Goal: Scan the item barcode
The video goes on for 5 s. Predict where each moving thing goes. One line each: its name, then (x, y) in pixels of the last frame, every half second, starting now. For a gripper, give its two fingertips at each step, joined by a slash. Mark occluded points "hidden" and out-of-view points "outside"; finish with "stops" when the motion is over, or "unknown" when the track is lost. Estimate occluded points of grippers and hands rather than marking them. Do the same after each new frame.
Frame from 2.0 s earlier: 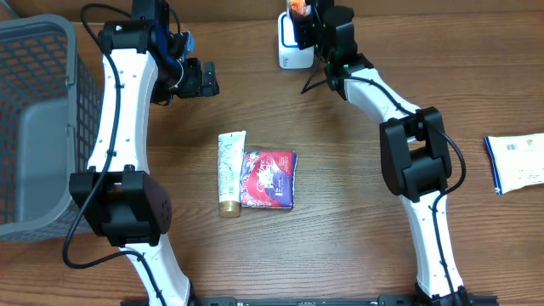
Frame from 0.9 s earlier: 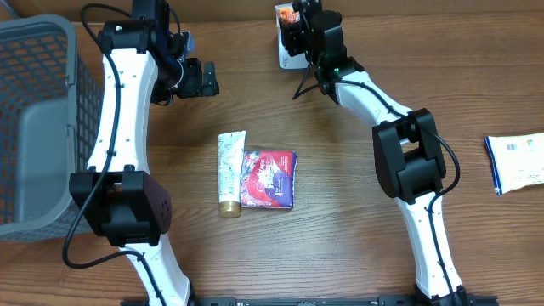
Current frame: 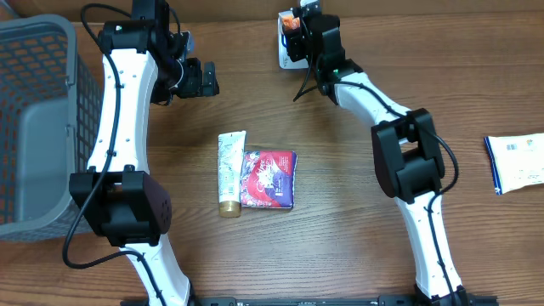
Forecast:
small orange sachet: (292, 25) hidden (506, 136) (512, 140) hidden (512, 140) stops
white pouch with blue edge: (523, 162) (523, 162) (526, 166) (532, 175) stops
purple and red packet: (268, 179) (268, 179) (268, 179) (268, 179) (268, 179) (268, 179) (263, 183) (253, 186) (269, 165) (293, 150) (310, 174)
white tube with gold cap: (230, 173) (230, 173) (230, 173) (230, 173) (230, 173) (230, 173) (226, 174) (216, 177) stops
robot's right gripper: (287, 28)/(305, 22) (395, 41)/(415, 39) (507, 130)/(539, 148) (542, 54)/outside (336, 108)/(367, 114) (293, 142)/(313, 145) (276, 159)/(294, 162) (270, 176)/(273, 175) (277, 175)/(277, 175) (326, 148)/(326, 148) (339, 171)/(339, 171)

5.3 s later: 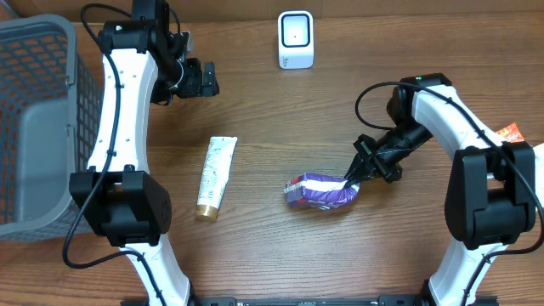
purple and red packet: (321, 190) (317, 177) (308, 172) (307, 172) (307, 172) (307, 172) (307, 172) (307, 172) (306, 172) (303, 175) (299, 178)
robot's right gripper: (344, 185)/(344, 185) (333, 165)/(341, 179) (362, 108)/(381, 141) (367, 113)/(396, 136) (477, 166)/(532, 191) (398, 159)/(435, 183) (328, 172)/(350, 191) (301, 190)/(328, 210) (305, 189)/(319, 202) (310, 191)/(313, 192) (322, 166)/(354, 162)

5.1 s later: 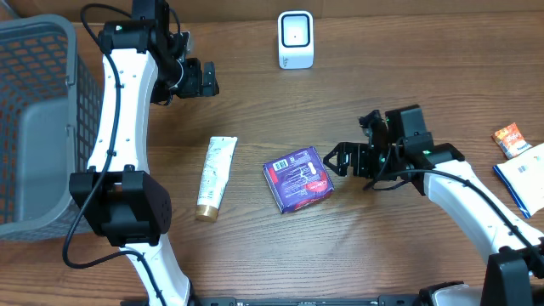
purple and red packet: (298, 179) (298, 179) (298, 179) (298, 179) (292, 179) (287, 179) (292, 167) (308, 140) (320, 115) (354, 79) (336, 44)
robot's right gripper: (324, 162)/(354, 166) (324, 180)/(342, 202) (316, 181)/(329, 206) (323, 176)/(333, 196) (316, 180)/(322, 190) (308, 179)/(308, 180) (316, 165)/(316, 165) (335, 144)/(335, 144) (335, 135)/(335, 135) (378, 90)/(378, 90) (367, 25)/(367, 25)

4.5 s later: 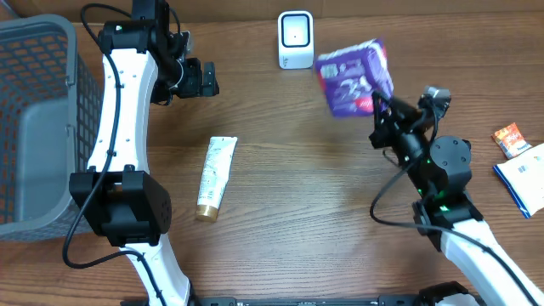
purple and red packet: (354, 79) (336, 44) (318, 9) (312, 12) (307, 16) (308, 16) (438, 33) hidden hidden (542, 133) (542, 133)
robot's left gripper: (175, 97)/(216, 90) (176, 97)/(216, 90) (175, 97)/(216, 90) (176, 97)/(216, 90) (176, 97)/(216, 90) (176, 97)/(216, 90) (176, 97)/(216, 90) (176, 97)/(216, 90) (176, 97)/(216, 90) (176, 97)/(216, 90) (178, 84)/(217, 77)
robot's right gripper: (378, 90)/(378, 90) (367, 25)/(367, 25) (324, 19)/(324, 19) (312, 39)/(312, 39) (310, 36)/(310, 36) (310, 29)/(310, 29) (424, 9)/(424, 9) outside (527, 97)/outside (382, 100)/(424, 112) (316, 135)/(330, 141)

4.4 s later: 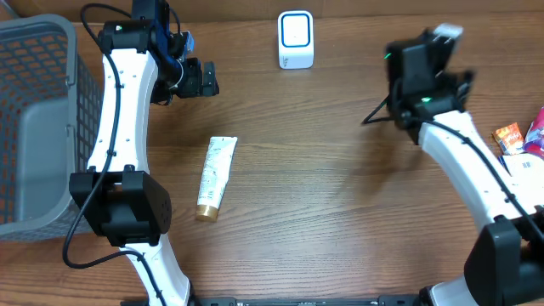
white tube with gold cap: (216, 177) (216, 177) (216, 177) (216, 177) (216, 177) (218, 176) (218, 176) (229, 173) (252, 165) stops
robot's left gripper: (176, 97)/(216, 90) (178, 87)/(217, 80) (113, 37)/(169, 25) (55, 79)/(114, 49) (49, 87)/(106, 53) (49, 93)/(107, 60) (50, 95)/(108, 63) (48, 97)/(106, 64) (48, 100)/(105, 66) (54, 102)/(109, 69) (60, 100)/(114, 68)
robot's right gripper: (409, 76)/(454, 87) (319, 129)/(345, 141) (267, 144)/(267, 144) (216, 162)/(216, 162) (201, 163)/(201, 163) (203, 176)/(203, 176) (206, 173)/(206, 173) (201, 165)/(223, 167) (252, 138)/(280, 148) (272, 125)/(295, 137) (247, 142)/(269, 156)

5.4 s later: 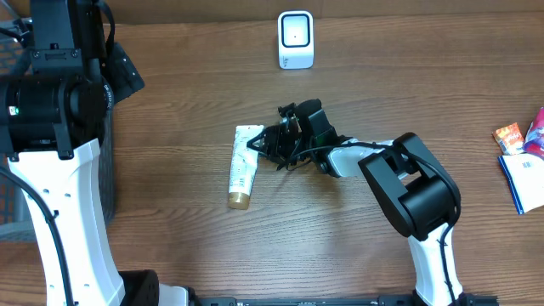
robot's left gripper: (60, 104)/(115, 72) (62, 104)/(116, 72) (154, 84)/(160, 81) (229, 118)/(229, 118) (241, 114)/(242, 114) (213, 18)/(213, 18) (168, 10)/(168, 10) (189, 111)/(189, 110) (216, 153)/(216, 153) (229, 155)/(230, 155) (237, 154)/(237, 153)
robot's right gripper: (250, 148)/(258, 152) (256, 150)/(256, 150) (293, 148)/(293, 148) (315, 171)/(315, 171) stops

